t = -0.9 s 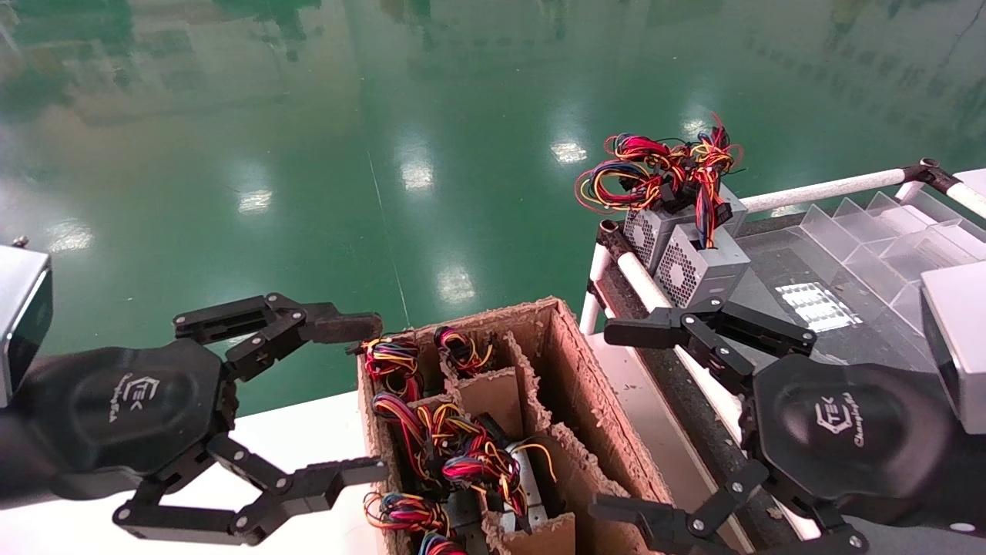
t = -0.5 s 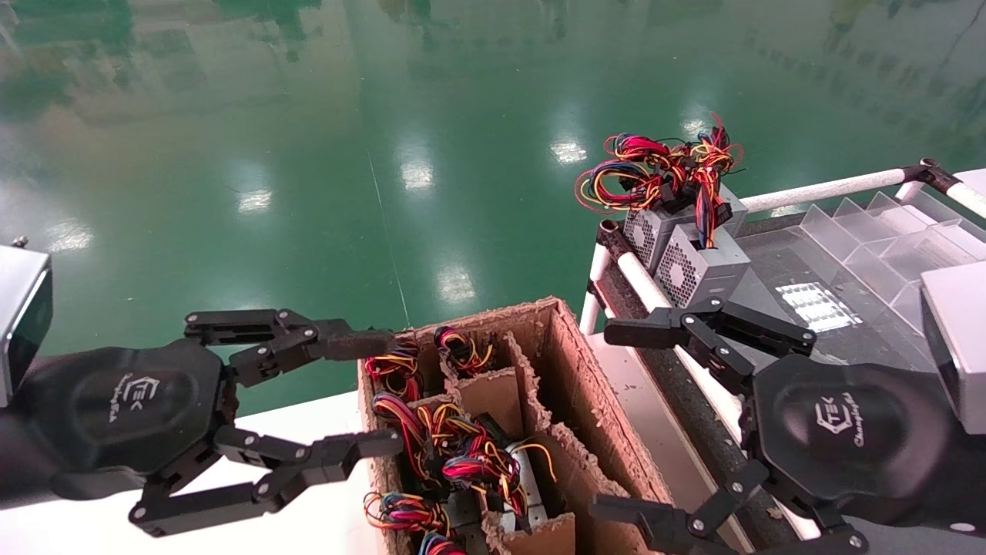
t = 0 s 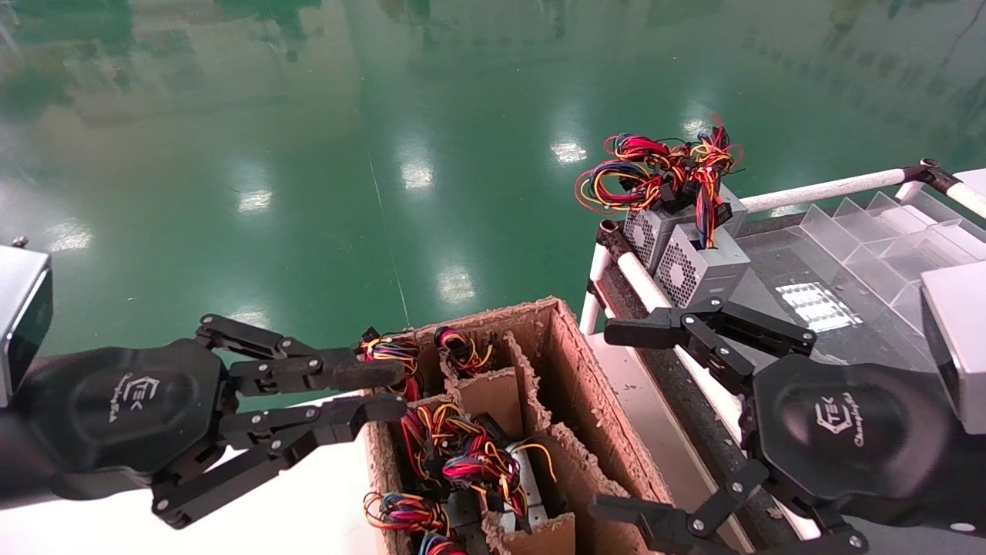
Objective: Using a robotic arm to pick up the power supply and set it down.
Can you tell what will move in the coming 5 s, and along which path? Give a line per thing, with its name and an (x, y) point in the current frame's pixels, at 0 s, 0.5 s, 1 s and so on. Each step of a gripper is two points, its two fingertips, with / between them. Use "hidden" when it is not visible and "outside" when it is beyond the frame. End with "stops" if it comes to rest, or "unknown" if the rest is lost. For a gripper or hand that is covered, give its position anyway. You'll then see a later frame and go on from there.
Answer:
grey power supply with cables: (444, 547) (444, 547) (444, 547) (444, 547) (444, 547) (444, 547) (437, 550) (441, 550) (467, 535) (542, 470) (714, 344)
robot's left gripper: (403, 414)/(402, 365) (405, 394)/(405, 383) (404, 402)/(404, 376) (397, 435)/(396, 349) (380, 470)/(381, 326) (370, 484)/(374, 318) stops
robot's right gripper: (595, 503)/(603, 364) (595, 503)/(603, 364) (584, 484)/(598, 367) outside/(537, 482) outside outside outside outside (457, 553)/(458, 546) (561, 387)/(563, 379) (764, 197)/(766, 191)

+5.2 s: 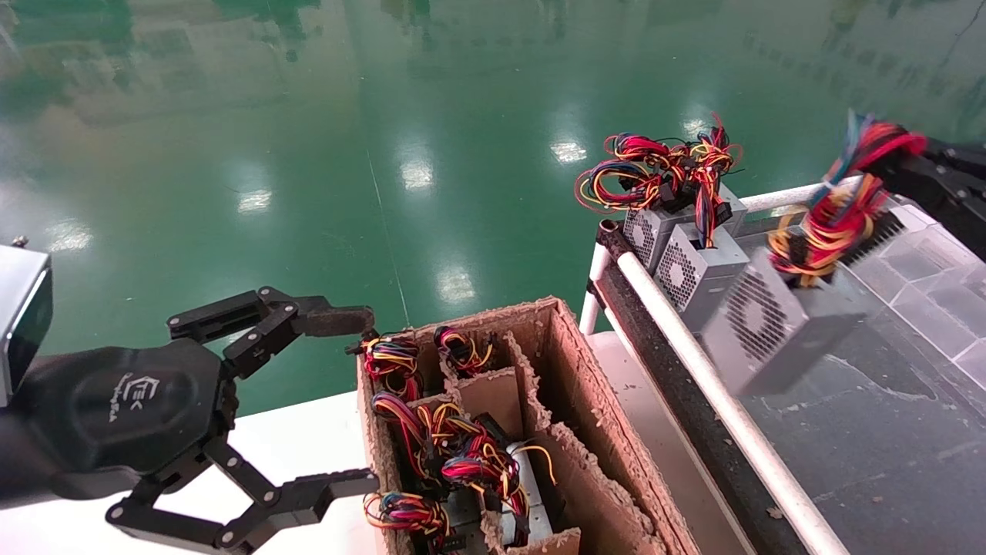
grey power supply with cables: (801, 288) (840, 296) (832, 247) (803, 221) (775, 200) (758, 207) (747, 209) stops
robot's right gripper: (827, 177)/(830, 172) (895, 161)/(899, 158) (875, 140)/(879, 137) (835, 116)/(839, 114) (791, 112)/(795, 109) (763, 112)/(767, 109) (729, 134)/(732, 131) (724, 125)/(727, 123) (725, 118)/(728, 115) (727, 118)/(737, 111) (737, 74)/(769, 56)

